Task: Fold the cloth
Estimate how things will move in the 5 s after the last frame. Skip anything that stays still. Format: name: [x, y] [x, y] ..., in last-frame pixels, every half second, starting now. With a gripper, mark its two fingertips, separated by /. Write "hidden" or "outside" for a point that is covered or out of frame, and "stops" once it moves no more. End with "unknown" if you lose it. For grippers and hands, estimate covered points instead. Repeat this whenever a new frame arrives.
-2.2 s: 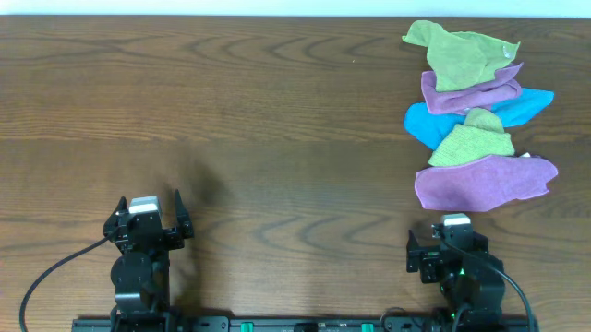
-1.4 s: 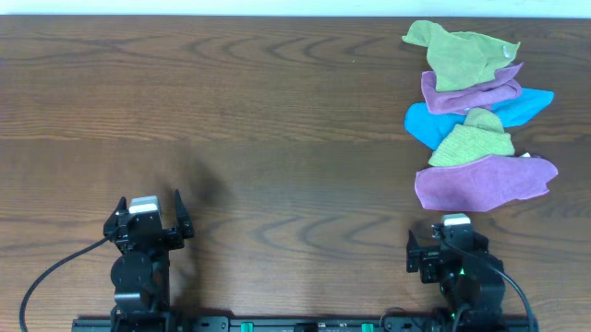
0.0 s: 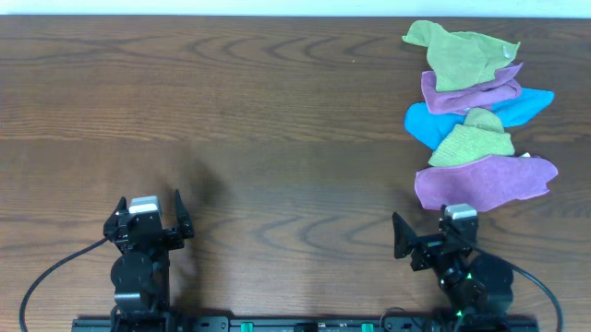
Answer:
robot's right gripper: [396, 215]/[440, 208] [435, 177]/[476, 193] [459, 162]/[492, 186] [462, 163]/[494, 187] [471, 164]/[487, 176] [479, 158]/[484, 162] [474, 167]/[484, 174] [480, 163]/[491, 171] [482, 153]/[497, 163] [483, 166]/[483, 166] [481, 159]/[502, 172]

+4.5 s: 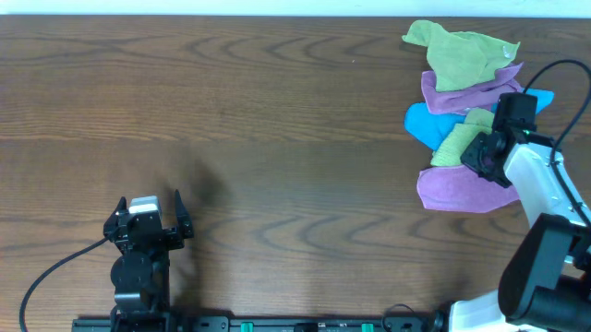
purple cloth: [484, 184] [484, 184] [484, 184] [482, 184] [480, 185] [480, 187] [480, 189] [474, 165] [350, 130] [295, 117] [288, 139]
robot's right gripper: [483, 166]/[483, 166] [481, 159]/[502, 172] [481, 164]/[503, 174] [485, 176]/[485, 176] [509, 145]/[521, 151] [481, 166]/[497, 172] [487, 177]/[487, 177] [494, 122]/[494, 122] [350, 96]/[350, 96] [300, 83]/[300, 83] [265, 85]/[265, 85]

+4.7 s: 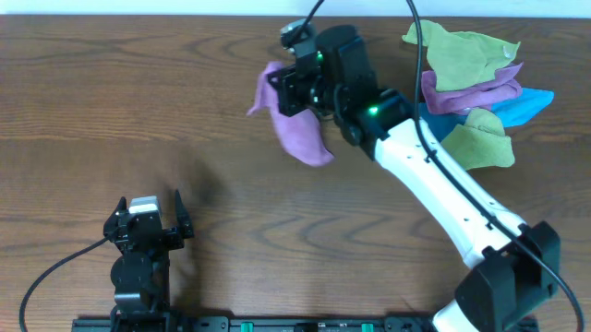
purple cloth: [294, 116] [284, 155] [293, 160] [299, 164] [299, 164] [299, 164] [301, 165] [308, 164] [315, 163] [321, 162] [321, 162]
robot's left gripper: [127, 197]/[176, 192] [127, 197]/[176, 192] [127, 197]/[176, 192] [127, 197]/[176, 192] [127, 197]/[176, 192] [127, 197]/[176, 192] [127, 197]/[176, 192] [127, 197]/[176, 192] [127, 197]/[176, 192] [127, 197]/[176, 192] [141, 194]/[188, 192]
robot's right gripper: [264, 78]/[264, 78] [325, 94]/[353, 92] [315, 112]/[348, 104] [289, 169]/[313, 153] [298, 175]/[318, 160] [306, 178]/[316, 171] [316, 173]/[316, 173] [373, 165]/[373, 165] [388, 165]/[393, 164] [369, 125]/[369, 125] [368, 176]/[375, 173]

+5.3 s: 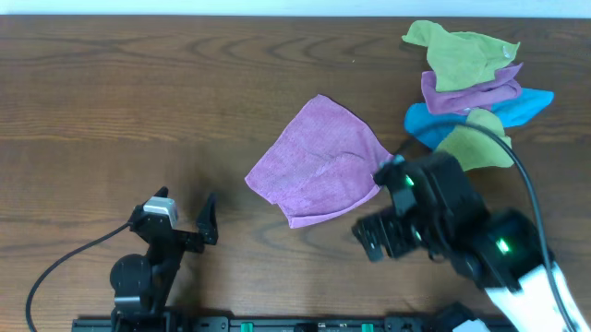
purple cloth: [321, 162] [321, 162] [321, 162] [321, 162] [321, 162] [321, 162] [309, 158] [295, 153] [282, 148] stops
robot's left gripper: [167, 188]/[211, 196] [194, 170]/[234, 191] [239, 125]/[272, 135] [270, 154]/[272, 154] [263, 171]/[264, 171] [259, 174]/[260, 174] [259, 165]/[259, 165] [224, 120]/[224, 120] [203, 99]/[213, 98] [225, 153]/[226, 153] [267, 182]/[268, 182]
robot's right gripper: [355, 231]/[400, 211] [359, 245]/[402, 227] [369, 223]/[414, 211] [382, 219]/[425, 210] [383, 218]/[424, 209] [383, 218]/[424, 209] [381, 216]/[420, 209] [371, 205]/[404, 202] [353, 170]/[385, 167] [350, 145]/[350, 145] [341, 143]/[341, 143]

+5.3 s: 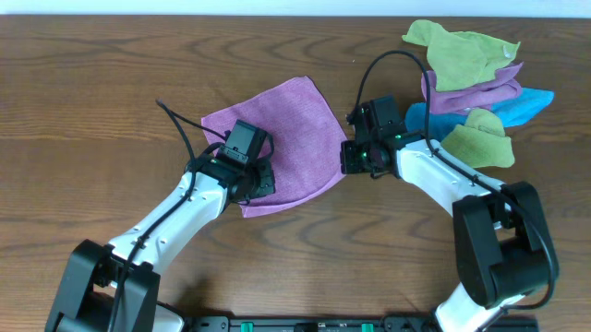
purple cloth: [280, 147] [280, 147] [280, 147] [279, 147] [278, 148] [277, 148] [276, 150] [271, 152] [266, 154] [261, 156] [260, 157]
robot's left gripper: [263, 181]/[264, 181] [259, 179]/[260, 178] [259, 178]/[260, 178] [258, 180]/[258, 180] [257, 188]/[258, 188] [263, 203]/[264, 203] [256, 212]/[256, 212] [233, 210]/[234, 210] [209, 205]/[210, 204] [204, 185]/[214, 180] [186, 218]/[200, 204]
robot's right gripper: [346, 162]/[346, 162] [340, 135]/[340, 135] [331, 148]/[331, 148] [342, 168]/[342, 168] [347, 181]/[347, 181] [347, 180]/[347, 180] [346, 178]/[346, 178] [323, 191]/[323, 191] [307, 204]/[307, 204] [304, 181]/[326, 176] [330, 184]/[351, 186]

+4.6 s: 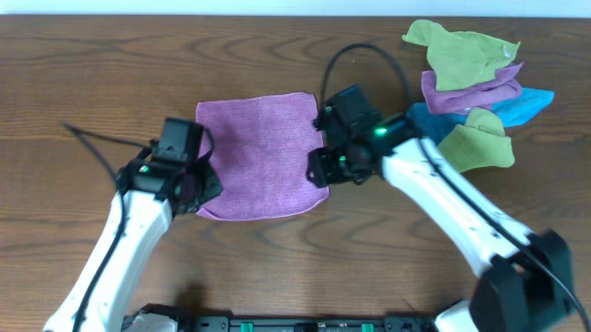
purple cloth: [260, 157] [260, 157] [260, 157] [260, 157] [260, 158] [260, 158] [260, 158] [260, 158] [259, 155] [257, 145] [255, 130]
robot's left gripper: [198, 191]/[210, 185] [188, 223]/[201, 207] [193, 221]/[206, 205] [201, 209]/[209, 198] [205, 209]/[206, 208] [206, 210]/[206, 209] [206, 210]/[206, 209] [206, 210]/[206, 209] [208, 214]/[209, 214] [191, 162]/[191, 162] [193, 133]/[193, 132]
robot's right gripper: [310, 176]/[332, 172] [329, 187]/[349, 189] [322, 193]/[339, 196] [323, 197]/[339, 200] [324, 203]/[337, 208] [321, 197]/[334, 202] [323, 196]/[332, 201] [317, 198]/[326, 202] [321, 201]/[321, 201] [311, 161]/[311, 161] [312, 117]/[312, 117]

